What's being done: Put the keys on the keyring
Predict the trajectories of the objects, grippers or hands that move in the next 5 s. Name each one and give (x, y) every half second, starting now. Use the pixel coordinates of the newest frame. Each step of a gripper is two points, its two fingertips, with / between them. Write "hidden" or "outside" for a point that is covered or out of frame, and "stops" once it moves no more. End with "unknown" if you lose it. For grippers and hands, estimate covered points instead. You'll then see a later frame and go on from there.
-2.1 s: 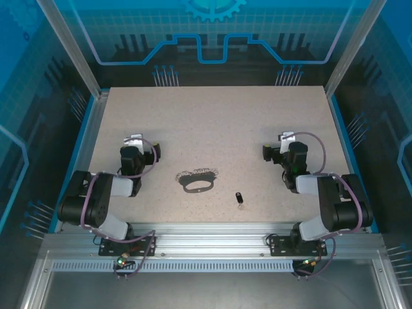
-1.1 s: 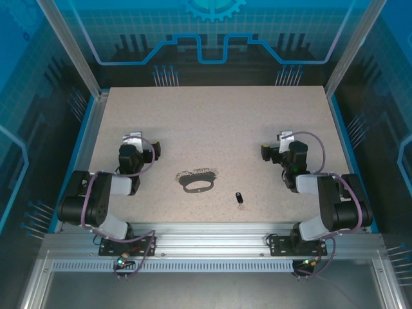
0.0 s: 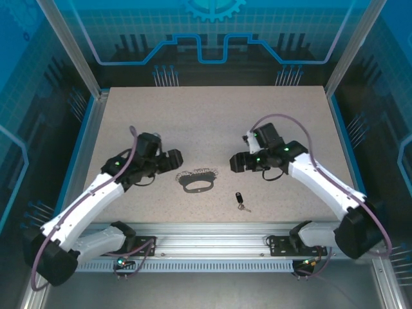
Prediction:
robot's left gripper: (160, 165)/(178, 159) (186, 177)/(203, 168) (192, 175)/(207, 164) (193, 170)/(207, 158) (193, 159)/(207, 147) (185, 160)/(201, 148) (183, 160)/(199, 148) (181, 161)/(197, 149) (181, 161)/(197, 149) (182, 160)/(198, 148) (183, 160)/(201, 149)
robot's right gripper: (233, 166)/(248, 165) (224, 178)/(237, 176) (218, 177)/(226, 176) (213, 178)/(220, 177) (210, 176)/(215, 175) (213, 177)/(219, 175) (212, 178)/(218, 176) (210, 178)/(216, 176) (212, 177)/(215, 176) stops

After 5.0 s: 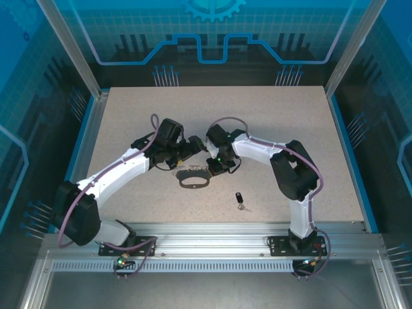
robot's left gripper: (183, 160)/(201, 149) (185, 163)/(203, 152) (185, 168)/(202, 157) (186, 167)/(203, 156) (187, 166)/(204, 155) (186, 165)/(203, 153) (185, 164)/(202, 152) (185, 164)/(201, 152) (184, 164)/(201, 152) (184, 165)/(200, 153) (183, 154)/(199, 141)
robot's right gripper: (214, 175)/(214, 175) (215, 174)/(215, 174) (215, 177)/(217, 176) (213, 176)/(218, 175) (212, 171)/(220, 171) (213, 176)/(218, 175) (212, 175)/(216, 175) (212, 175)/(215, 175) (212, 176)/(215, 176) (214, 177)/(214, 177) (213, 166)/(213, 166)

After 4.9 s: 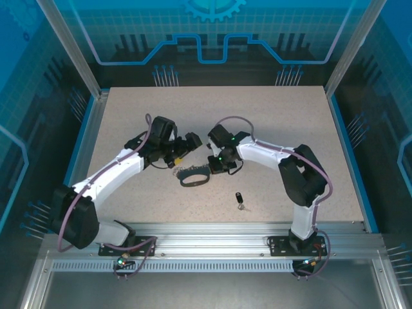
metal key organizer with rings: (193, 175) (202, 153) (201, 142) (207, 127) (216, 119) (210, 117) (213, 117) (215, 116) (214, 114) (218, 110) (218, 111)
robot's left gripper: (183, 159)/(199, 146) (179, 140)/(193, 127) (191, 124)/(199, 116) (198, 97)/(201, 92) (204, 95)/(205, 91) (207, 97)/(208, 94) (208, 98)/(208, 97) (211, 97)/(211, 97) (215, 94)/(215, 94) (213, 90)/(213, 90) (213, 90)/(213, 90)
robot's right gripper: (214, 172)/(214, 172) (211, 142)/(211, 142) (211, 129)/(211, 129) (211, 113)/(211, 113) (210, 104)/(210, 104) (209, 99)/(209, 99) (210, 99)/(210, 99) (213, 98)/(213, 98) (239, 84)/(242, 87) (226, 89)/(229, 92) (223, 87)/(225, 88)

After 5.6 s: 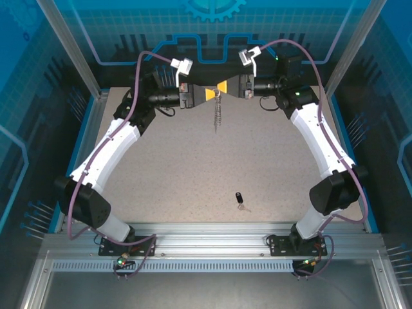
metal key organizer with rings: (218, 112) (217, 108) (216, 104) (214, 100) (212, 97) (211, 93) stops
robot's left gripper: (214, 94)/(214, 95) (214, 95)/(214, 95) (212, 93)/(214, 93) (205, 83)/(210, 80) (206, 76)/(208, 72) (207, 74)/(208, 70) (208, 72)/(209, 69) (209, 69)/(210, 69) (213, 75)/(213, 75) (212, 78)/(212, 78) (211, 73)/(211, 73)
robot's right gripper: (218, 88)/(219, 88) (216, 92)/(216, 92) (215, 88)/(215, 88) (222, 75)/(222, 75) (220, 66)/(220, 66) (214, 67)/(214, 67) (212, 68)/(212, 68) (212, 67)/(212, 67) (236, 62)/(237, 66) (231, 77)/(234, 79) (225, 82)/(227, 83)

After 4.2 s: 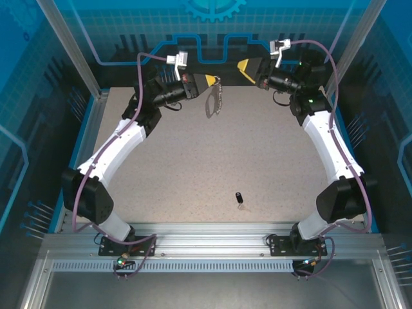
metal key organizer with rings: (214, 98) (211, 92) (210, 93) (209, 95) (211, 100) (213, 92) stops
robot's left gripper: (214, 80)/(214, 80) (212, 74)/(212, 74) (212, 75)/(212, 75) (212, 76)/(212, 76) (212, 76)/(212, 77) (202, 74)/(209, 75) (206, 63)/(207, 62) (211, 62)/(211, 61) (211, 63)/(212, 61) (213, 66)/(214, 65) (213, 67)/(213, 67)
robot's right gripper: (239, 66)/(241, 69) (224, 84)/(227, 85) (223, 81)/(225, 82) (217, 77)/(219, 77) (215, 77)/(215, 77) (223, 72)/(223, 72) (224, 65)/(224, 65) (219, 64)/(219, 64) stops

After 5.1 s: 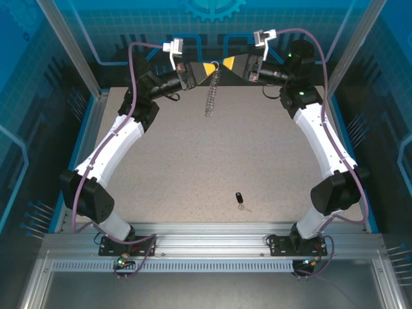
metal key organizer with rings: (212, 91) (212, 99) (218, 102) (220, 106) (214, 108) (214, 104) (223, 89) (224, 75) (221, 78) (219, 80) (222, 79)
robot's left gripper: (214, 68)/(214, 67) (214, 78)/(214, 78) (214, 83)/(214, 83) (214, 85)/(214, 85) (215, 86)/(215, 86) (213, 81)/(218, 83) (207, 67)/(210, 65) (214, 57)/(214, 55) (215, 54)/(215, 52) stops
robot's right gripper: (225, 63)/(226, 64) (235, 66)/(238, 67) (222, 77)/(225, 75) (217, 82)/(219, 82) (216, 84)/(216, 84) (220, 83)/(220, 83) (229, 64)/(229, 64) (230, 51)/(230, 51) (224, 53)/(224, 53) stops

